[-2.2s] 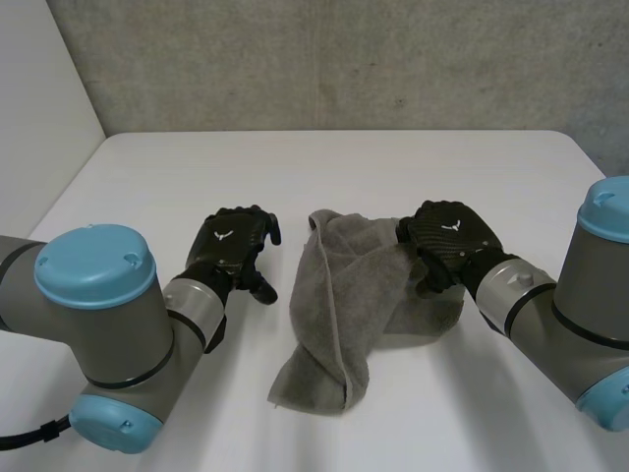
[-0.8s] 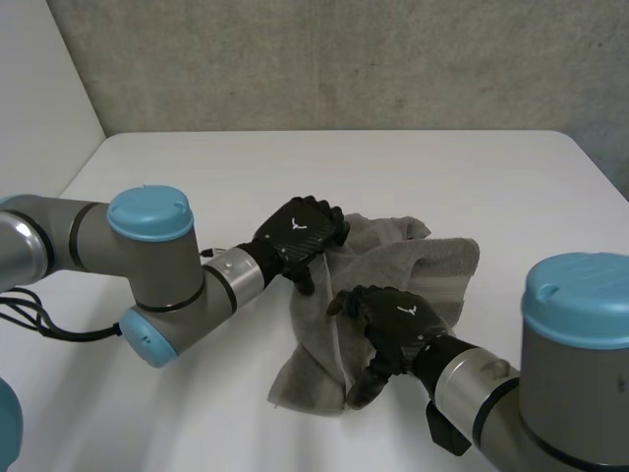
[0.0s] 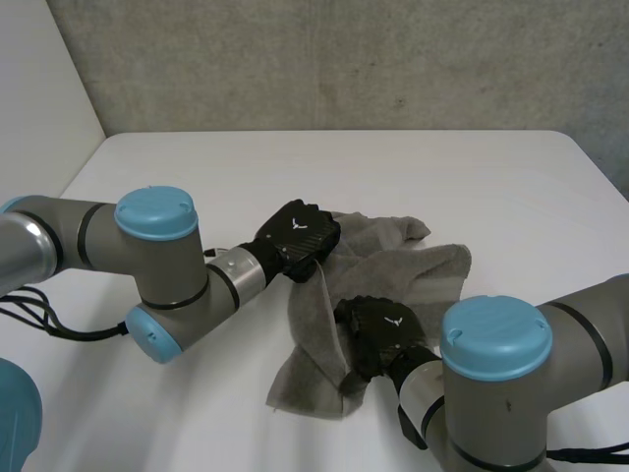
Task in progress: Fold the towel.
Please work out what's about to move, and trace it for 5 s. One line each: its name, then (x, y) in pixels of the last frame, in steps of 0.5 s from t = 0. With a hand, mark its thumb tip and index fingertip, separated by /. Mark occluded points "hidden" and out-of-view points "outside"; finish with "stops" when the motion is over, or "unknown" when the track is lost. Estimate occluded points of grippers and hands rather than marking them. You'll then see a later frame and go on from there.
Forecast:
gray towel: (357, 302) (348, 218) (338, 133) (329, 49) (335, 134) (341, 219) (344, 269) stops
left robot hand: (312, 271)/(328, 251) outside outside outside outside outside (232, 309)/(258, 247) (236, 323)/(262, 275) (242, 319)/(266, 281) (241, 304)/(260, 276) (233, 297)/(252, 267)
right robot hand: (346, 388)/(339, 319) outside outside outside outside outside (488, 338)/(457, 267) (490, 324)/(468, 285) (504, 312)/(490, 265) (497, 321)/(485, 263) (490, 324)/(471, 274)

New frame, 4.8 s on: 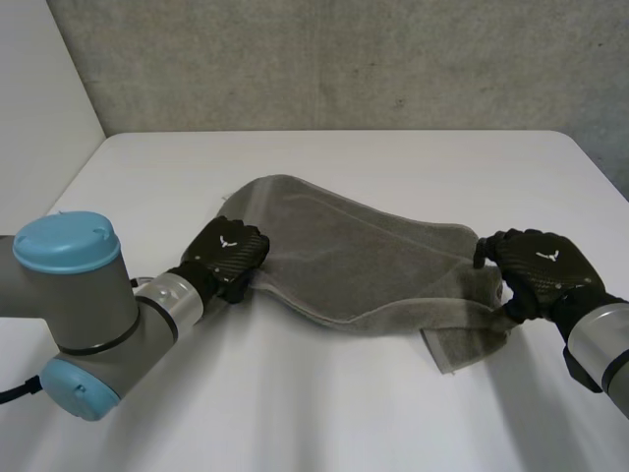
gray towel: (344, 269) (342, 271) (340, 273) (335, 233) (326, 208) (311, 184) (310, 49) (323, 129) (336, 208) (344, 256) (344, 256)
left robot hand: (239, 296)/(258, 267) (224, 299)/(243, 267) (217, 290)/(235, 258) (186, 211)/(201, 178) (156, 145)/(169, 115) (188, 239)/(200, 218) outside outside outside (175, 319)/(197, 281) (178, 314)/(198, 282)
right robot hand: (494, 322)/(478, 265) (482, 326)/(462, 288) (472, 342)/(448, 311) (501, 253)/(473, 218) (526, 153)/(496, 115) (469, 242)/(440, 218) outside outside outside (460, 330)/(425, 288) (462, 331)/(426, 289)

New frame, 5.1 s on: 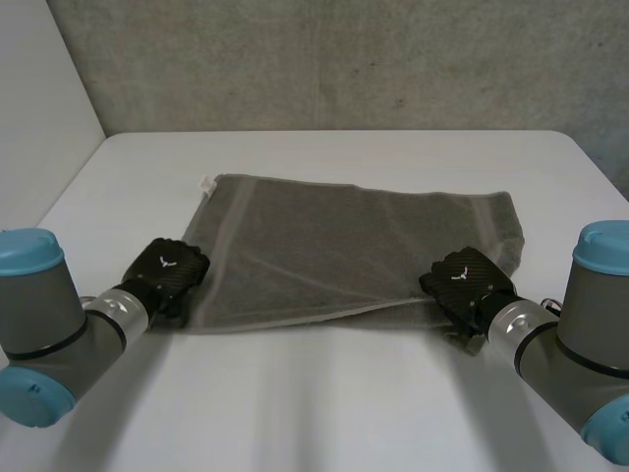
gray towel: (344, 256) (344, 256) (344, 256) (340, 257) (328, 262) (330, 263) stops
left robot hand: (178, 315)/(199, 282) (180, 315)/(200, 284) (184, 313)/(200, 286) (153, 289)/(168, 267) (122, 268)/(135, 247) (121, 268)/(135, 246) (120, 268)/(134, 246) (120, 268)/(134, 246) (121, 269)/(134, 247) (123, 271)/(136, 248) (117, 265)/(131, 241)
right robot hand: (462, 331)/(427, 289) (462, 331)/(427, 289) (462, 330)/(427, 288) (481, 347)/(467, 303) (483, 285)/(467, 265) (486, 374)/(450, 301) (490, 381)/(460, 319) (495, 388)/(470, 336) (484, 387)/(461, 343) (472, 376)/(450, 333) (495, 348)/(478, 306)

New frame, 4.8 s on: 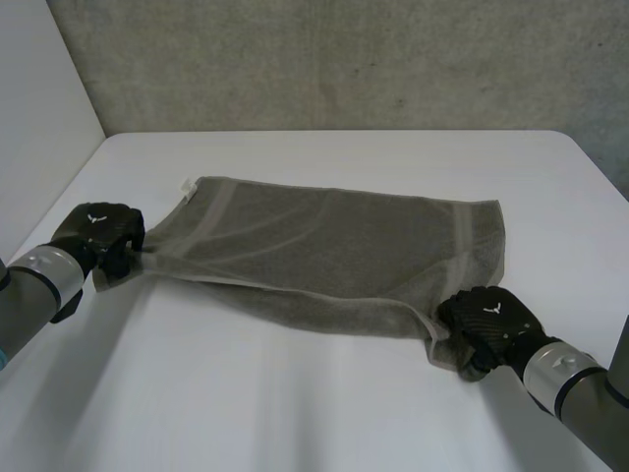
gray towel: (330, 263) (339, 256) (348, 250) (354, 260) (357, 281) (359, 293) (359, 290) (359, 287) (343, 298) (331, 306) (325, 307)
left robot hand: (124, 271)/(138, 249) (107, 255)/(120, 230) (90, 239)/(102, 212) (111, 240)/(123, 206) (157, 254)/(169, 208) (181, 269)/(194, 214) (171, 284)/(187, 227) (161, 300)/(181, 239) (159, 283)/(178, 219) (165, 273)/(183, 208) (183, 276)/(202, 209)
right robot hand: (469, 373)/(449, 328) (535, 312)/(521, 271) (601, 251)/(592, 215) (606, 239)/(595, 198) (570, 259)/(550, 210) (550, 283)/(525, 232) (552, 311)/(530, 272) (555, 339)/(534, 312) (391, 314)/(363, 283) (304, 304)/(269, 263) (336, 315)/(287, 257)

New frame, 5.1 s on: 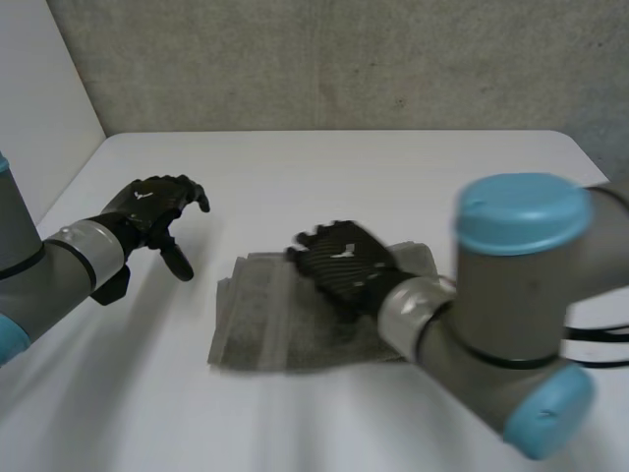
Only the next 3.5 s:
gray towel: (323, 308) (323, 308) (369, 322) (340, 329) stops
left robot hand: (187, 276)/(205, 209) (228, 323)/(255, 254) (214, 280)/(238, 208) (240, 240)/(258, 163) (321, 330)/(337, 261) (274, 288)/(282, 214) (226, 246)/(226, 168) (178, 205)/(171, 122)
right robot hand: (342, 318)/(291, 256) (443, 361)/(413, 312) (453, 291)/(429, 253) (358, 343)/(310, 252) (428, 330)/(393, 244) (461, 287)/(437, 190) (494, 245)/(481, 137) (528, 202)/(525, 84)

